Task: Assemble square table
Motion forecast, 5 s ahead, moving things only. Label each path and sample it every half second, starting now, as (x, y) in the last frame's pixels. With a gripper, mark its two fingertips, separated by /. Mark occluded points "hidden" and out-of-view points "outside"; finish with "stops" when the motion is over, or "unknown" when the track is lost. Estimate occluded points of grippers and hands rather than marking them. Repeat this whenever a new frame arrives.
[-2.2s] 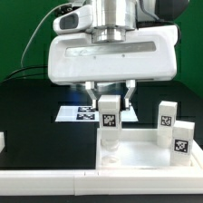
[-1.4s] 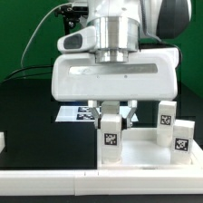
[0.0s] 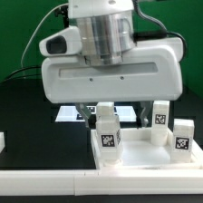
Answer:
white table leg: (109, 140) (113, 140) (115, 140) stops
white square tabletop with attached legs: (145, 148) (145, 148) (146, 148) (147, 149) (148, 149) stops
gripper: (94, 126)/(135, 126) (106, 129)/(130, 130) (108, 128)/(123, 131) (113, 128)/(115, 132) (103, 126)/(127, 133) (101, 129)/(142, 131) (107, 130)/(139, 130) (114, 129)/(127, 133) (118, 130)/(124, 135) (101, 130)/(132, 133) (100, 133)/(142, 131)

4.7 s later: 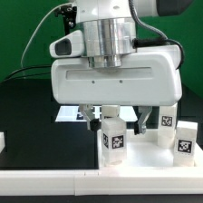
gripper: (98, 130)/(135, 133) (103, 133)/(138, 132) (109, 132)/(126, 134) (118, 134)/(124, 139) (108, 132)/(129, 138) (97, 133)/(135, 135) (95, 133)/(137, 132) (105, 132)/(123, 134) (101, 131)/(107, 135) (100, 130)/(109, 136) (91, 131)/(125, 135)

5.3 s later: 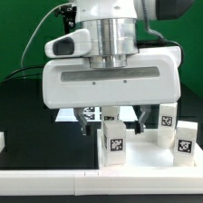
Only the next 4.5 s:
gripper: (92, 134)/(133, 133) (103, 134)/(121, 134) (105, 132)/(116, 136) (110, 131)/(111, 137) (110, 131)/(113, 138) (103, 131)/(131, 138) (100, 137)/(142, 137) (106, 136)/(123, 138) (113, 134)/(119, 139) (119, 135)/(116, 140)

